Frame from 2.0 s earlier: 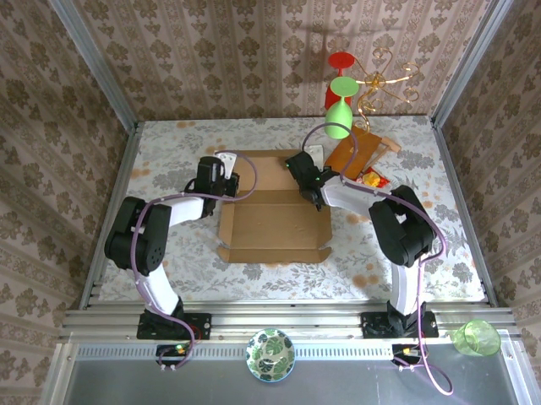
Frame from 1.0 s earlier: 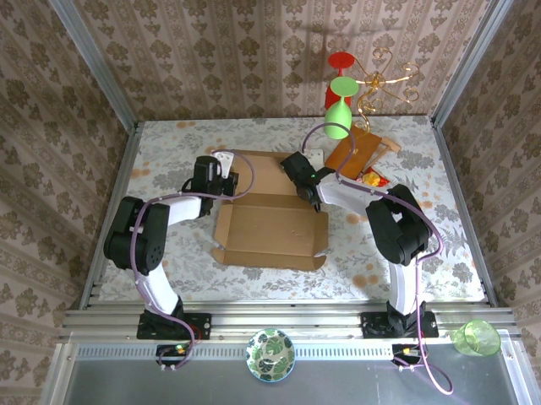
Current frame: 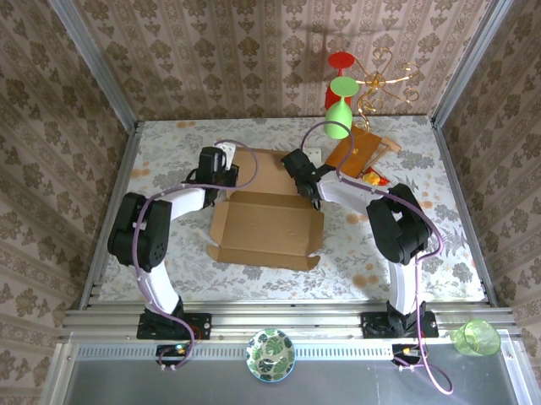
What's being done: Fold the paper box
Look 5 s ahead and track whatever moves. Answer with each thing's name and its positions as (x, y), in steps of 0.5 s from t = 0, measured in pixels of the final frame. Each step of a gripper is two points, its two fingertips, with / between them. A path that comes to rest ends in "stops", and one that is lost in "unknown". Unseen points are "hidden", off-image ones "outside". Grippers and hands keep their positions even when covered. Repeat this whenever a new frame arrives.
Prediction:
brown cardboard box: (267, 211) (268, 211) (268, 210) (267, 210) (265, 208) (259, 205) (256, 202) (255, 199) (254, 194) (254, 190) (249, 197)
robot's left gripper: (230, 166)/(231, 166) (222, 168)/(233, 171) (230, 171)/(231, 171) (230, 172)/(232, 173) (217, 162)/(231, 161) (199, 173)/(213, 167) (195, 230)/(208, 221) (198, 232)/(209, 221) (206, 208)/(207, 208) (200, 186)/(201, 186) (205, 167)/(206, 167)
robot's right gripper: (316, 178)/(317, 178) (316, 177)/(317, 177) (317, 176)/(318, 176) (317, 178)/(318, 178) (318, 182)/(319, 182) (318, 189)/(320, 189) (313, 198)/(314, 199) (311, 202)/(312, 203) (307, 209)/(308, 210) (291, 207)/(305, 220) (293, 196)/(306, 203)

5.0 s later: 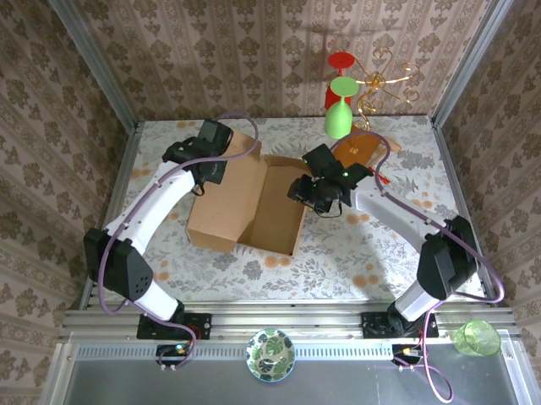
brown cardboard box: (249, 197) (253, 189) (257, 187) (256, 191) (256, 193) (259, 194) (255, 195) (254, 191) stops
robot's left gripper: (204, 167)/(205, 167) (230, 146)/(231, 146) (245, 145)/(246, 146) (247, 146)/(248, 147) (162, 149)/(181, 148) (171, 187)/(177, 175) (197, 198)/(196, 184) (207, 189)/(202, 175) (208, 188)/(202, 174) (176, 176)/(181, 164) (187, 174)/(204, 172)
robot's right gripper: (293, 196)/(306, 204) (303, 146)/(318, 142) (287, 145)/(299, 133) (288, 142)/(290, 139) (297, 157)/(297, 156) (300, 154)/(300, 154) (296, 157)/(296, 157) (294, 157)/(295, 157) (297, 158)/(297, 158) stops

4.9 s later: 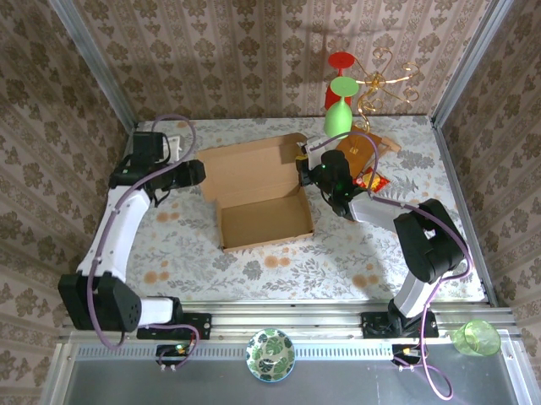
brown cardboard box: (257, 191) (258, 191) (258, 191) (252, 192) (252, 196) (253, 203) (253, 209) (252, 212) (245, 208) (240, 199) (239, 201)
robot's left gripper: (184, 175)/(201, 172) (200, 168)/(210, 168) (204, 174)/(209, 174) (202, 170)/(202, 170) (203, 170)/(204, 170) (205, 169)/(206, 170) (206, 176)/(207, 176) (207, 177)/(207, 177) (205, 175)/(206, 175) (198, 161)/(198, 161) (196, 160)/(197, 160)
robot's right gripper: (299, 157)/(299, 157) (298, 158)/(299, 158) (298, 157)/(298, 157) (291, 162)/(293, 162) (290, 167)/(304, 165) (311, 136)/(326, 146) (301, 167)/(311, 179) (296, 183)/(304, 196) (290, 185)/(296, 198) (285, 176)/(289, 188) (284, 174)/(287, 183)

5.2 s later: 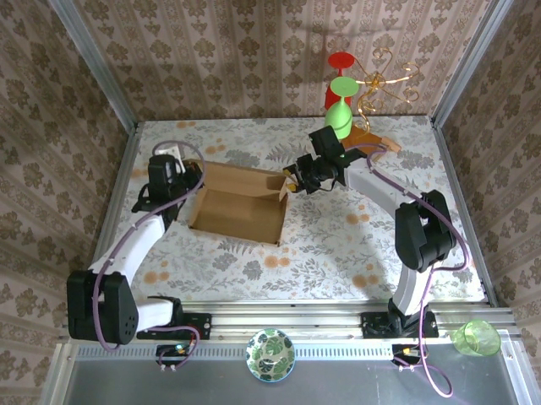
brown cardboard box: (239, 202) (245, 210) (254, 218) (255, 218) (255, 217) (258, 211) (262, 203) (263, 196) (265, 196) stops
robot's left gripper: (198, 168)/(198, 168) (201, 186)/(201, 186) (208, 205)/(209, 204) (215, 224)/(216, 224) (216, 224)/(216, 224) (220, 223)/(221, 223) (227, 221)/(227, 221) (211, 225)/(219, 222) (201, 208)/(211, 198) (217, 214)/(226, 206) (224, 212)/(230, 207)
robot's right gripper: (284, 176)/(287, 185) (286, 183)/(290, 190) (292, 193)/(298, 199) (297, 192)/(307, 200) (306, 197)/(315, 209) (292, 217)/(298, 233) (294, 206)/(296, 212) (298, 198)/(299, 198) (301, 199)/(302, 200) (304, 202)/(305, 203) (305, 204)/(305, 205)

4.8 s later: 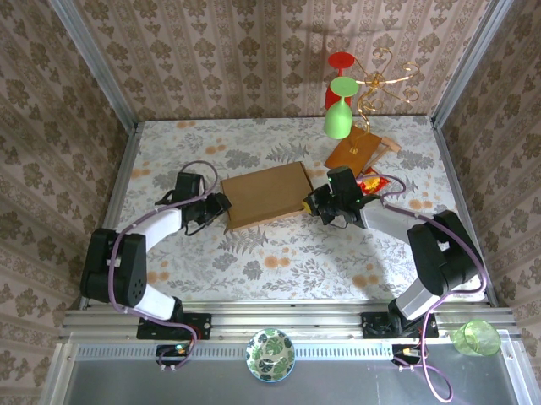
brown cardboard box: (267, 195) (269, 197) (271, 199) (271, 200) (269, 199) (268, 198) (270, 198) (275, 199) (279, 200) (285, 200) (289, 200)
robot's left gripper: (220, 212)/(229, 205) (227, 210)/(230, 208) (228, 210)/(228, 210) (226, 212)/(226, 212) (224, 212)/(224, 212) (223, 212)/(223, 212) (208, 190)/(220, 186) (199, 198)/(209, 184) (204, 199)/(211, 183) (227, 180)/(244, 205) (243, 190)/(246, 220)
robot's right gripper: (305, 204)/(305, 204) (306, 205)/(306, 206) (324, 183)/(335, 196) (308, 193)/(323, 203) (297, 191)/(307, 202) (286, 194)/(294, 203) (292, 192)/(296, 205) (303, 191)/(306, 206) (306, 194)/(309, 210) (313, 191)/(316, 206) (314, 191)/(317, 206)

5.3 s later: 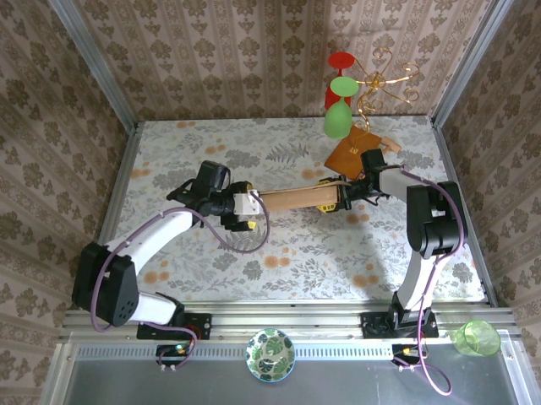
brown cardboard box: (289, 200) (289, 200) (289, 203) (290, 208) (291, 218) (290, 218) (288, 218) (287, 215) (286, 213) stops
robot's left gripper: (253, 195)/(253, 222) (255, 196)/(256, 215) (255, 200)/(255, 216) (255, 206)/(255, 221) (251, 215)/(251, 230) (250, 213)/(250, 228) (249, 212)/(249, 227) (248, 210)/(248, 226) (248, 208)/(249, 224) (248, 205)/(250, 222) (244, 197)/(250, 218)
robot's right gripper: (314, 192)/(317, 206) (314, 191)/(317, 206) (315, 193)/(319, 212) (331, 185)/(336, 208) (351, 175)/(359, 190) (346, 187)/(359, 185) (338, 202)/(350, 197) (336, 196)/(344, 192) (336, 194)/(336, 194) stops

